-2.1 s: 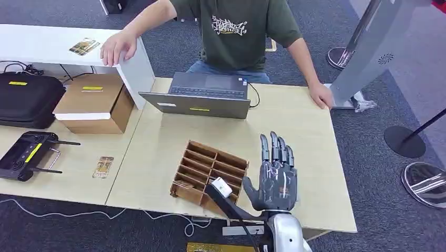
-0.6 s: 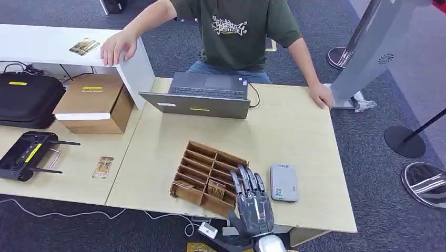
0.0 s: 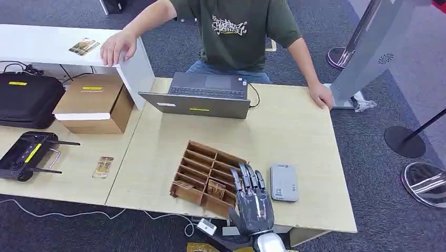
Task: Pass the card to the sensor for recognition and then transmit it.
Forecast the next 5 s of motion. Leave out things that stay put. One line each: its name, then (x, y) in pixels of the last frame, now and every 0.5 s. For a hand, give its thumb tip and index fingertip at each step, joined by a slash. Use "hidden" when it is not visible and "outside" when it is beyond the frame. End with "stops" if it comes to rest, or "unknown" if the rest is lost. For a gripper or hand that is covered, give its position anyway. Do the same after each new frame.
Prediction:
robot hand: (231, 209)/(232, 169) (226, 214)/(225, 174) (222, 220)/(217, 178) (215, 218)/(208, 176) (206, 211)/(199, 169) (197, 209)/(188, 166) (188, 211)/(178, 168) (182, 215)/(170, 174) (176, 219)/(162, 179) (179, 215)/(164, 176) (182, 211)/(167, 173)
human hand on the left: (126, 58)/(116, 64) (126, 58)/(116, 64) (127, 58)/(116, 64) (128, 57)/(117, 63) (129, 55)/(118, 60) (133, 55)/(124, 61) (139, 56)/(130, 64) stops

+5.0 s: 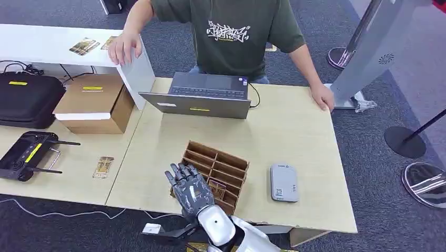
robot hand: (182, 211)/(167, 173) (180, 210)/(164, 171) (176, 208)/(160, 170) (179, 206)/(164, 169) (185, 203)/(172, 168) (189, 201)/(177, 165) (193, 199)/(182, 161) (189, 203)/(177, 166) (179, 211)/(164, 174) (172, 213)/(156, 180) (173, 213)/(156, 177)

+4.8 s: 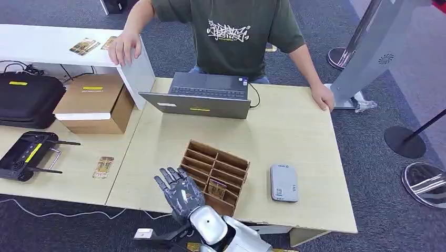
robot hand: (172, 213)/(155, 178) (174, 214)/(157, 176) (172, 210)/(155, 171) (175, 208)/(159, 170) (178, 207)/(163, 168) (187, 201)/(175, 163) (188, 200)/(176, 163) (185, 200)/(174, 166) (184, 196)/(177, 178) (183, 193)/(178, 185) (184, 176)/(180, 168)

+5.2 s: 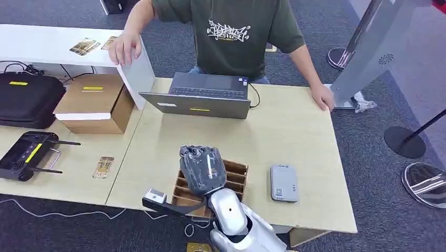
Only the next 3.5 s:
small printed card: hidden (227, 150) (257, 145) hidden hidden hidden hidden (108, 37)
robot hand: (185, 161)/(183, 151) (217, 139)/(217, 134) (247, 132)/(248, 127) (231, 93)/(233, 87) (223, 73)/(223, 64) (222, 70)/(217, 54) (223, 70)/(214, 45) (223, 70)/(210, 36)
human hand on the left: (137, 58)/(128, 63) (139, 56)/(130, 62) (195, 53)/(191, 61) (234, 50)/(221, 66) (241, 55)/(228, 72) (211, 55)/(200, 66) (169, 48)/(159, 54) (128, 42)/(119, 41)

